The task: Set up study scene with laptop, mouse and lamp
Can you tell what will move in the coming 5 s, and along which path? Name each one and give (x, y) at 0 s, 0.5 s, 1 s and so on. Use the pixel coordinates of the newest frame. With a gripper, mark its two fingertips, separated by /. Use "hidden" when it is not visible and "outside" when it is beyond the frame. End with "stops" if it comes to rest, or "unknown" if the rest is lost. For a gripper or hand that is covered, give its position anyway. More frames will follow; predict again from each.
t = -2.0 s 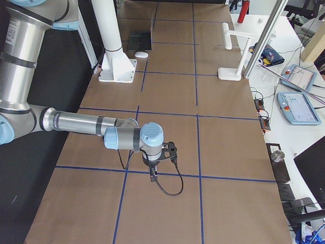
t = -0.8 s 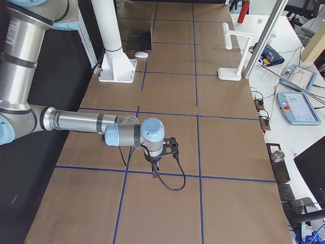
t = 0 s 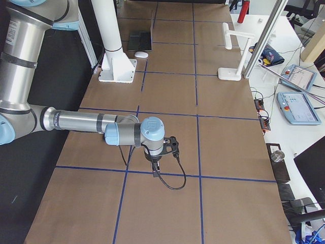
grey laptop: (144, 38) (144, 38) (144, 38) (144, 38) (144, 38) (144, 38) (144, 38) (146, 38) (149, 38) (157, 41) (166, 43)
robot's left gripper: outside outside (182, 4)/(174, 5) (170, 13)/(160, 12) (163, 18)/(153, 16) (159, 21)/(150, 19) (157, 23)/(151, 21) (156, 22)/(155, 22) (161, 19)/(160, 19) (167, 18)/(166, 18) (174, 21)/(174, 21)

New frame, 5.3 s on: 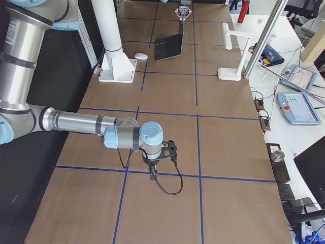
grey laptop: (172, 45) (181, 50) (190, 56) (196, 60) (198, 62) (199, 65) stops
robot's left gripper: (183, 25)/(182, 25) (195, 30)/(194, 30) (203, 36)/(203, 36) (210, 44)/(209, 44) (211, 48)/(209, 48) (213, 46)/(207, 47) (205, 39)/(197, 40) (198, 29)/(187, 31) (191, 20)/(181, 23) (184, 17)/(177, 21) (182, 16)/(175, 20)
robot's right gripper: (150, 159)/(153, 176) (151, 159)/(153, 176) (150, 159)/(153, 176) (150, 160)/(152, 178) (150, 161)/(152, 179) (150, 161)/(152, 179) (150, 161)/(152, 179) (150, 161)/(153, 178) (152, 158)/(154, 176) (152, 152)/(154, 169) (147, 143)/(146, 160)

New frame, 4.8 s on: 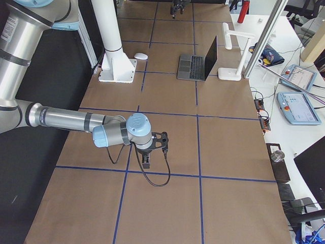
black mouse pad: hidden hidden hidden hidden hidden hidden hidden hidden hidden (166, 106) (182, 98)
robot's right gripper: (148, 147)/(148, 164) (143, 135)/(141, 150) (136, 131)/(133, 146) (132, 133)/(129, 146) (129, 137)/(127, 145) (127, 140)/(127, 142) (130, 135)/(130, 135) (143, 127)/(143, 127) (159, 119)/(159, 119) (176, 103)/(176, 103) (192, 93)/(192, 93)

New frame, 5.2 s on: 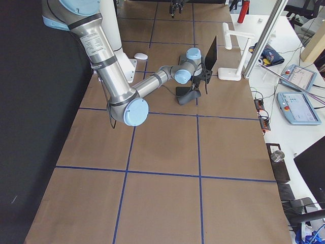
black mouse pad: (188, 95) (191, 95) (195, 95) stops
robot's left gripper: (181, 15)/(174, 19) (181, 15)/(174, 19) (181, 15)/(174, 20) (181, 15)/(174, 20) (179, 16)/(174, 21) (172, 23)/(167, 28) (159, 33)/(156, 38) (148, 40)/(144, 46) (143, 48)/(139, 54) (142, 52)/(138, 58) (142, 53)/(138, 59)
robot's right gripper: (197, 91)/(197, 91) (204, 92)/(204, 92) (205, 96)/(204, 97) (207, 92)/(202, 98) (206, 91)/(201, 101) (199, 95)/(196, 106) (182, 108)/(183, 120) (166, 132)/(171, 147) (154, 154)/(160, 171) (150, 159)/(156, 177) (150, 160)/(155, 177)

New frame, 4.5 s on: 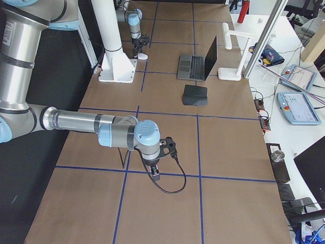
white computer mouse: (141, 56) (141, 56) (143, 55) (147, 53) (151, 51) (158, 55) (167, 62) (178, 71) (184, 79) (190, 87) (190, 92)
robot's left gripper: (142, 52)/(138, 58) (142, 53)/(138, 59) (142, 55)/(139, 59) (145, 53)/(142, 57) (151, 50)/(149, 54) (159, 54)/(157, 57) (167, 62)/(165, 66) (178, 71)/(176, 76) (187, 83)/(186, 88) (190, 88)/(190, 93) (188, 90)/(188, 95)
robot's right gripper: (150, 159)/(156, 177) (150, 160)/(155, 177) (150, 159)/(155, 177) (150, 159)/(155, 177) (148, 160)/(154, 177) (146, 163)/(150, 180) (150, 161)/(152, 179) stops

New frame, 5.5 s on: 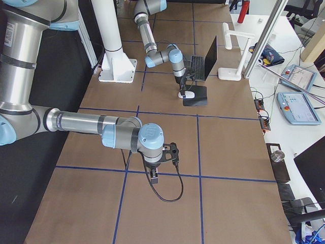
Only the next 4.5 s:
robot's left gripper: (185, 92)/(184, 98) (185, 90)/(184, 98) (186, 89)/(185, 97) (186, 82)/(184, 89) (183, 66)/(179, 72) (182, 48)/(178, 53) (187, 29)/(182, 33) (187, 12)/(183, 16) (182, 3)/(178, 7) outside/(176, 2)

